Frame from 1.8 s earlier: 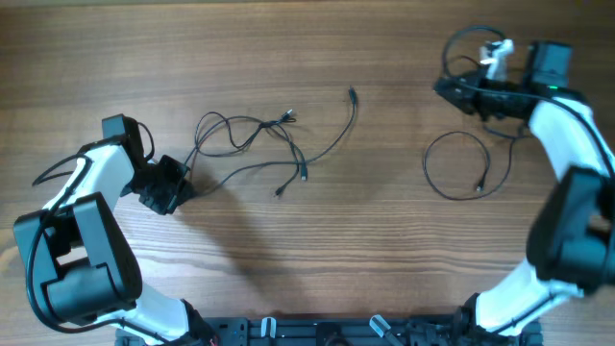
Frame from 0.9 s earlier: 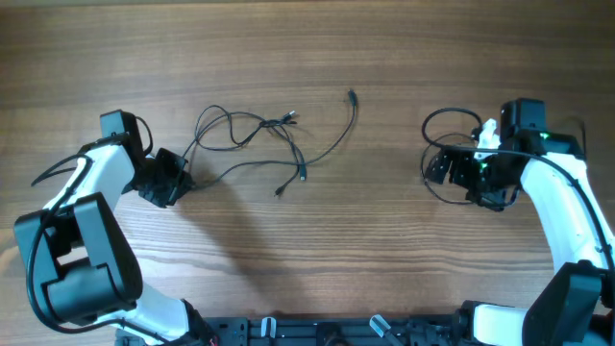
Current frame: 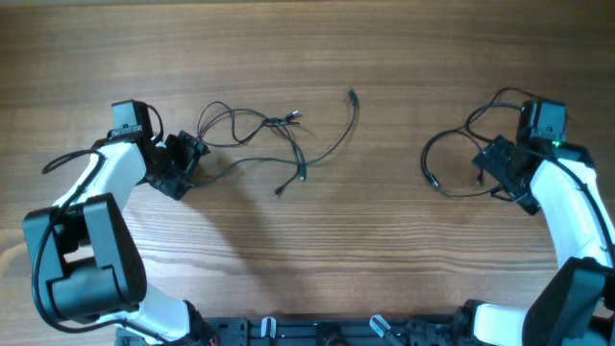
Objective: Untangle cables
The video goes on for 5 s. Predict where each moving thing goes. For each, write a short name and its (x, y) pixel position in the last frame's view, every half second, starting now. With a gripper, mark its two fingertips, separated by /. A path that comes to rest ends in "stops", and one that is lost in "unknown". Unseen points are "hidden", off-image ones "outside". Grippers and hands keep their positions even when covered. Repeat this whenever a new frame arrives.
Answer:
black cable with silver plug: (498, 142) (496, 142) (492, 141) (476, 136) (521, 158) (490, 193) (488, 197) (486, 197) (547, 116) hidden hidden
robot's right gripper: (489, 163)/(525, 196) (475, 171)/(516, 191) (478, 167)/(500, 176) (482, 111)/(483, 112) (598, 90)/(600, 91) (486, 134)/(519, 147) (485, 159)/(518, 190) (506, 150)/(507, 150) (606, 70)/(607, 70) outside outside

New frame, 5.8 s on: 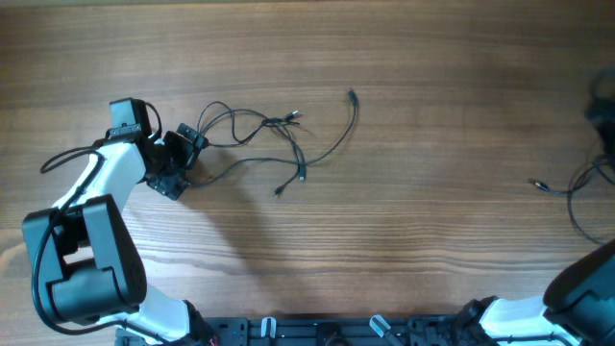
thick black cable: (266, 145) (266, 145) (266, 145) (266, 145) (266, 145) (270, 138) (278, 132) (289, 130) (396, 137) (491, 142) (468, 138)
thin black USB cable: (255, 131) (255, 131) (255, 131) (255, 131) (255, 131) (268, 121) (281, 116) (296, 118) (401, 123) (471, 129) (399, 140)
robot's left gripper: (189, 182)/(209, 145) (188, 175)/(208, 139) (159, 137)/(174, 99) (156, 142)/(173, 104) (161, 152)/(177, 113) (187, 177)/(206, 136) (210, 180)/(233, 138) (218, 139)/(229, 118) (179, 138)/(179, 138) (139, 136)/(140, 127) (170, 136)/(176, 117)
robot's right gripper: (587, 96)/(609, 134) (353, 89)/(385, 91) (279, 138)/(307, 107) (285, 143)/(292, 117) (284, 132)/(284, 131) (297, 116)/(297, 116) (322, 113)/(322, 113) (323, 131)/(324, 131) (421, 83)/(422, 83) (431, 72)/(431, 72) (283, 172)/(283, 172)

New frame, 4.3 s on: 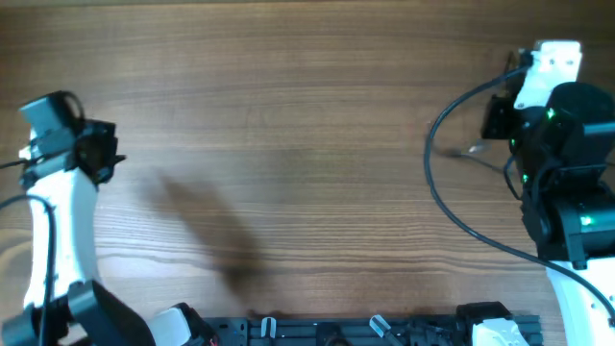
thick black cable: (500, 144) (477, 140) (458, 136) (454, 135) (450, 135) (447, 135) (445, 133) (428, 133) (398, 137) (378, 140) (351, 141)
thin black USB cable: (500, 125) (428, 136) (367, 145) (351, 149) (340, 152) (339, 154) (329, 151) (309, 141) (285, 129) (253, 130) (200, 136)
robot's left gripper: (110, 141)/(110, 141) (168, 135)/(172, 118) (169, 142)/(177, 112) (181, 156)/(196, 117) (306, 120)/(346, 121) (342, 115)/(374, 131) (370, 145)/(370, 145) (323, 93)/(323, 93) (291, 72)/(291, 72) (199, 69)/(199, 69) (212, 79)/(212, 79)
robot's right gripper: (501, 75)/(501, 75) (310, 127)/(310, 126) (288, 177)/(315, 131) (412, 103)/(464, 96) (430, 129)/(475, 139) (449, 128)/(490, 145) (444, 137)/(486, 138) (438, 156)/(474, 147) (445, 161)/(445, 161) (548, 68)/(548, 68) (396, 95)/(425, 73)

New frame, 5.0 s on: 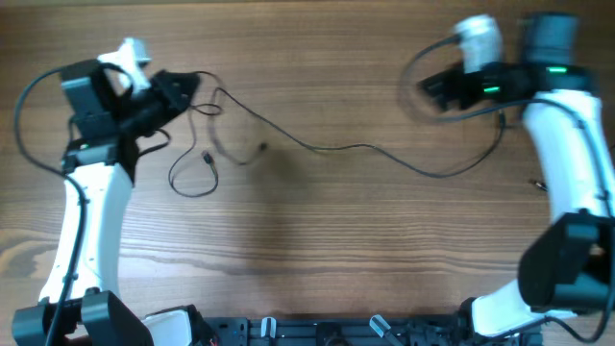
thick black cable: (351, 140) (360, 144) (389, 128) (461, 80) (533, 51) (562, 49) (574, 57) stops
thin black USB cable: (197, 136) (242, 135) (226, 135) (176, 144) (177, 150) (186, 153) (196, 154) (272, 136) (342, 128) (348, 176) (347, 174)
robot's left gripper: (203, 78)/(203, 78) (258, 84)/(258, 84) (222, 75)/(222, 75) (133, 109)/(133, 109) (151, 127)/(151, 127) (172, 125)/(172, 125) (206, 126)/(206, 126) (305, 89)/(305, 89) (297, 101)/(299, 100) (236, 162)/(268, 128) (219, 165)/(251, 131)
robot's right gripper: (410, 90)/(440, 71) (339, 161)/(358, 135) (387, 128)/(387, 128) (517, 40)/(517, 40) outside outside (481, 48)/(518, 59) (441, 100)/(471, 128) (435, 93)/(469, 116) (361, 114)/(402, 128) (342, 178)/(382, 200)

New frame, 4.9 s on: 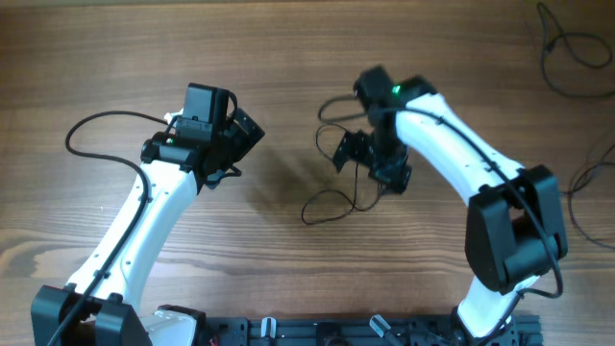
thin black USB cable: (348, 176) (341, 163) (423, 96) (479, 60) (461, 64) stops
robot's right gripper: (342, 169)/(383, 190) (351, 190)/(351, 190) (432, 73)/(433, 73) (506, 34)/(506, 34) (480, 47)/(507, 49) (508, 41)/(571, 46) (489, 183)/(559, 178) (476, 233)/(538, 231) (464, 214)/(529, 202) (455, 183)/(516, 169) (442, 177)/(491, 172)

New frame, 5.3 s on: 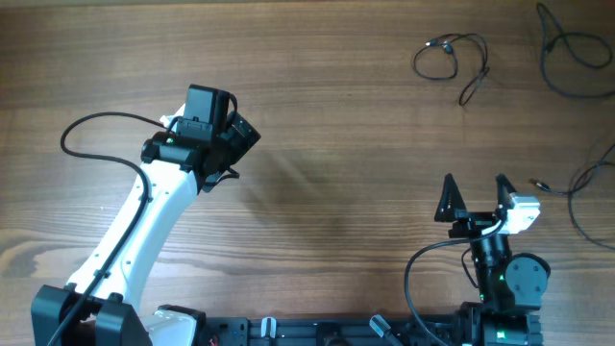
robot's left gripper: (214, 167)/(247, 133) (214, 167)/(247, 133) (214, 167)/(247, 133) (214, 167)/(247, 133) (191, 171)/(225, 139) (176, 186)/(214, 172) (170, 191)/(209, 181) (177, 182)/(224, 185) (181, 180)/(231, 189) stops

